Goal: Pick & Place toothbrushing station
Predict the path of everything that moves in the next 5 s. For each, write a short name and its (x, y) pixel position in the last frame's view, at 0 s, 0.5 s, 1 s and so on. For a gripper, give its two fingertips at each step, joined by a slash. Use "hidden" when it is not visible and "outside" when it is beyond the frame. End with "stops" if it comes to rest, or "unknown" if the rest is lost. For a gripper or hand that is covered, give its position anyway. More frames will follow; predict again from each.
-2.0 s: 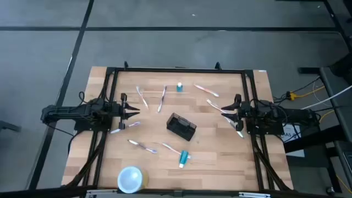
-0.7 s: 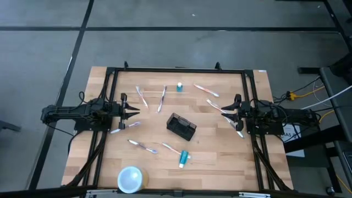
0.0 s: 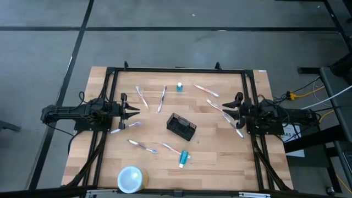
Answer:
robot's left gripper: (140, 111)/(140, 113) (140, 109)/(140, 111) (115, 93)/(115, 96) (81, 80)/(80, 82) (110, 84)/(108, 85) (94, 63)/(94, 67) (110, 75)/(108, 80) (134, 61)/(135, 70) (144, 73)/(148, 79) (134, 78)/(139, 84) (133, 78)/(138, 84)
robot's right gripper: (222, 110)/(222, 105) (229, 91)/(229, 90) (244, 90)/(240, 88) (258, 96)/(252, 88) (243, 86)/(243, 82) (257, 85)/(253, 78) (265, 96)/(257, 88) (226, 90)/(227, 84) (214, 102)/(217, 97) (207, 110)/(210, 107) (208, 103)/(211, 99)

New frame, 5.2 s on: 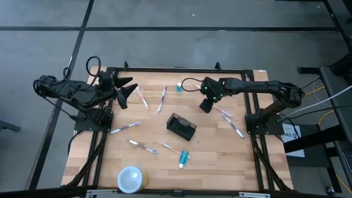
robot's left gripper: (133, 78)/(138, 84) (127, 74)/(133, 78) (124, 79)/(130, 83) (125, 82)/(131, 87) (126, 85)/(131, 90) (126, 85)/(131, 91) (126, 84)/(131, 90) (126, 84)/(131, 90) (125, 85)/(129, 91) (123, 82)/(127, 89) (123, 82)/(127, 89)
robot's right gripper: (202, 105)/(205, 101) (185, 89)/(189, 88) (179, 90)/(183, 88) (178, 88)/(182, 86) (178, 87)/(181, 84) (180, 91)/(179, 86) (178, 87)/(178, 82) (179, 84)/(180, 80) (181, 76)/(182, 72) (179, 79)/(179, 75) (179, 83)/(179, 77)

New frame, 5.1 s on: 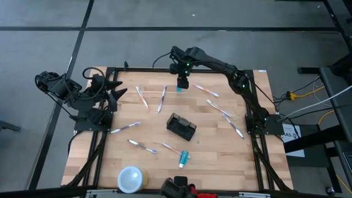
robot's right gripper: (179, 84)/(179, 78) (179, 85)/(179, 79) (180, 87)/(181, 81) (179, 87)/(179, 81) (178, 86)/(179, 80) (179, 88)/(180, 82) (179, 88)/(180, 82) (179, 86)/(180, 84) (179, 87)/(179, 85) (183, 89)/(184, 86) (182, 109)/(183, 106)

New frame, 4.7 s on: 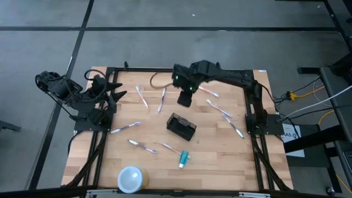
robot's left gripper: (123, 85)/(127, 91) (123, 86)/(128, 93) (124, 87)/(128, 94) (124, 87)/(128, 94) (124, 87)/(128, 94) (124, 87)/(128, 94) (124, 88)/(128, 95) (124, 88)/(128, 95) (126, 96)/(129, 104) (136, 113)/(139, 120) (160, 133)/(164, 138)
robot's right gripper: (183, 98)/(184, 95) (183, 115)/(184, 111) (183, 118)/(185, 115) (182, 118)/(184, 115) (182, 119)/(184, 116) (183, 124)/(185, 121) (182, 124)/(186, 119) (185, 117)/(188, 113) (204, 151)/(205, 145) (215, 147)/(216, 143) (230, 150)/(231, 146)

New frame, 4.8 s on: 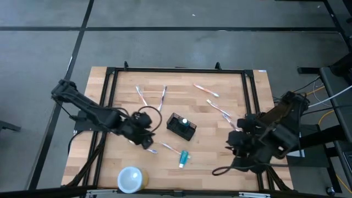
robot's left gripper: (151, 128)/(155, 134) (164, 144)/(168, 149) (176, 155)/(181, 160) (173, 158)/(180, 162) (177, 164)/(184, 169) (176, 162)/(184, 166) (179, 167)/(184, 170) (183, 169)/(183, 169) (184, 164)/(185, 168) (182, 154)/(180, 163) (177, 159)/(175, 167)
robot's right gripper: (226, 148)/(227, 143) (233, 154)/(233, 149) (234, 155)/(235, 150) (238, 159)/(238, 154) (238, 160)/(238, 155) (238, 162)/(238, 156) (238, 162)/(239, 157) (238, 163)/(238, 157) stops

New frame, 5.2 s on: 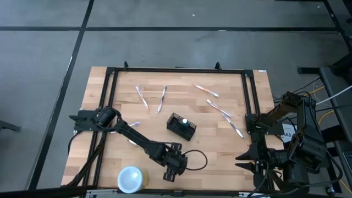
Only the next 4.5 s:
robot's left gripper: (180, 160)/(178, 168) (186, 157)/(184, 165) (187, 160)/(184, 167) (184, 161)/(183, 166) (185, 161)/(184, 165) (189, 137)/(191, 141) (176, 126)/(180, 128) (171, 120)/(173, 122) (169, 119)/(172, 120) (170, 125)/(173, 127)

